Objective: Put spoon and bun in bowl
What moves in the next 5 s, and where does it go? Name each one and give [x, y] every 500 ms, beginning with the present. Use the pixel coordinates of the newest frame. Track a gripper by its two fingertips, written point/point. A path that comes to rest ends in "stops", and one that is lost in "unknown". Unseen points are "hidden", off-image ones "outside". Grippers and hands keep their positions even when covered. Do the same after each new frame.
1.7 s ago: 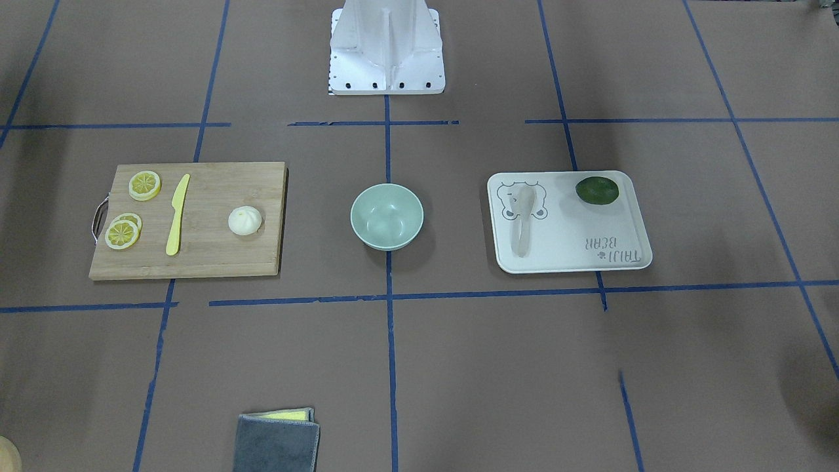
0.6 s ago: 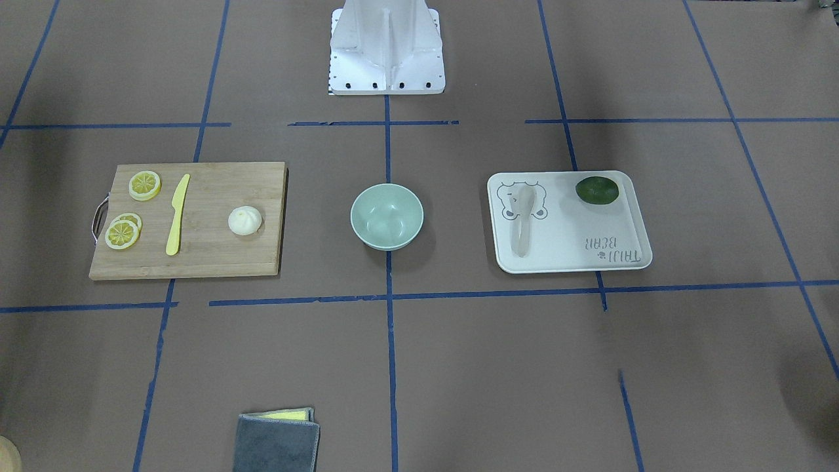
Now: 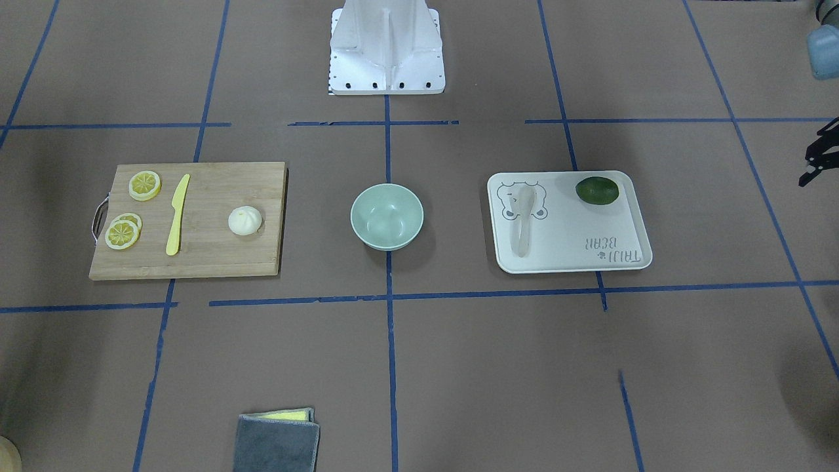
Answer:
white spoon: [523, 218] [523, 218] [523, 218] [523, 218] [523, 218] [523, 218] [523, 218] [523, 218] [522, 218] [522, 218] [485, 221]
robot's left gripper: outside/[800, 188] [787, 252]/[731, 211] [699, 249]/[646, 214] [625, 246]/[576, 224] [556, 228]/[512, 218] [529, 221]/[493, 214] [540, 230]/[505, 223] [541, 236]/[510, 230] [534, 236]/[515, 233] [522, 233]/[514, 232] [485, 231]/[477, 231]

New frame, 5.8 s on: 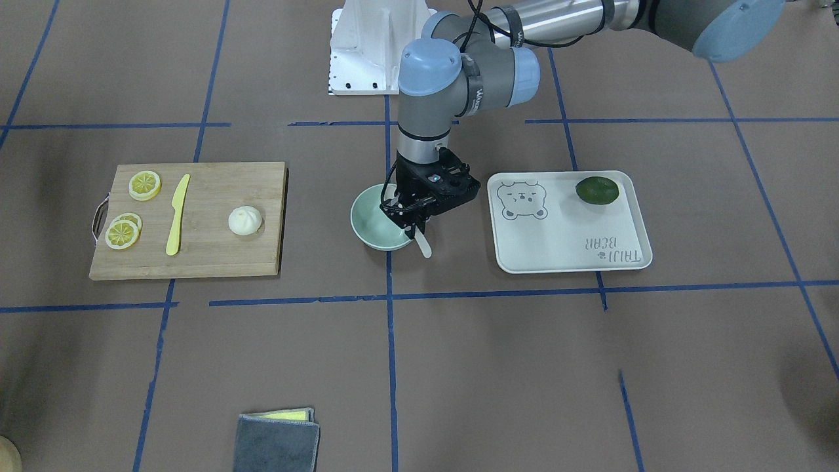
robot's left gripper: [416, 234]/[408, 237] [405, 226]/[398, 229] [407, 221]/[392, 226] [442, 202]/[395, 205] [548, 211]/[494, 199] [786, 236]/[717, 216] outside outside outside stops
robot's right gripper: outside outside outside outside [3, 211]/outside [79, 205]/[16, 233] [156, 208]/[98, 231] [209, 199]/[154, 216] [221, 207]/[168, 221] [259, 212]/[213, 223] [260, 217]/[222, 226]

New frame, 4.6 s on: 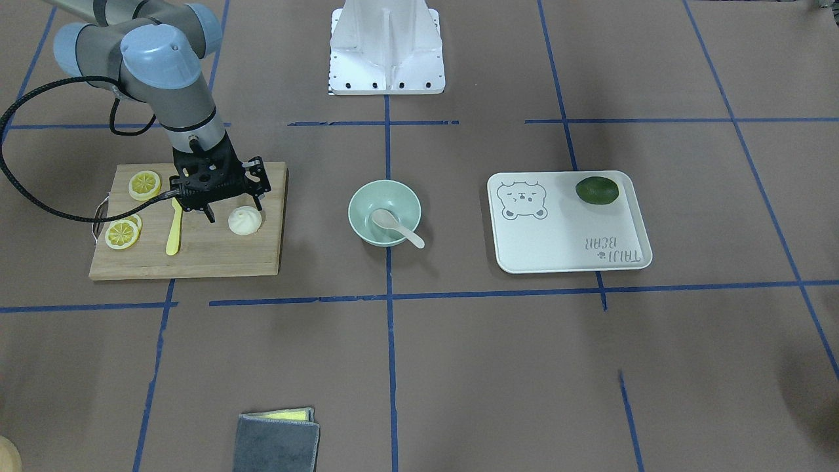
white bun: [244, 220] [244, 220] [245, 220] [265, 216] [286, 212] [330, 211] [381, 214] [371, 215] stops
robot's right gripper: [260, 213]/[215, 224] [260, 217]/[223, 226] [258, 218]/[231, 225] [254, 220]/[237, 225] [267, 216]/[262, 217] [343, 211]/[339, 211] [388, 214]/[385, 215] [397, 213]/[377, 214] [404, 213]/[355, 218] [279, 237]/[221, 257] [53, 253]/outside

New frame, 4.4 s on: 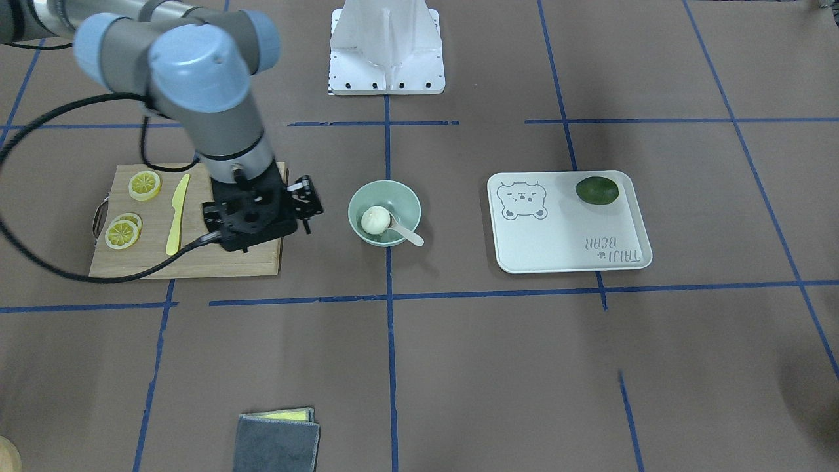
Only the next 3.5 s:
robot's right gripper: [301, 235]/[243, 253] [81, 253]/[12, 283] outside outside outside stops

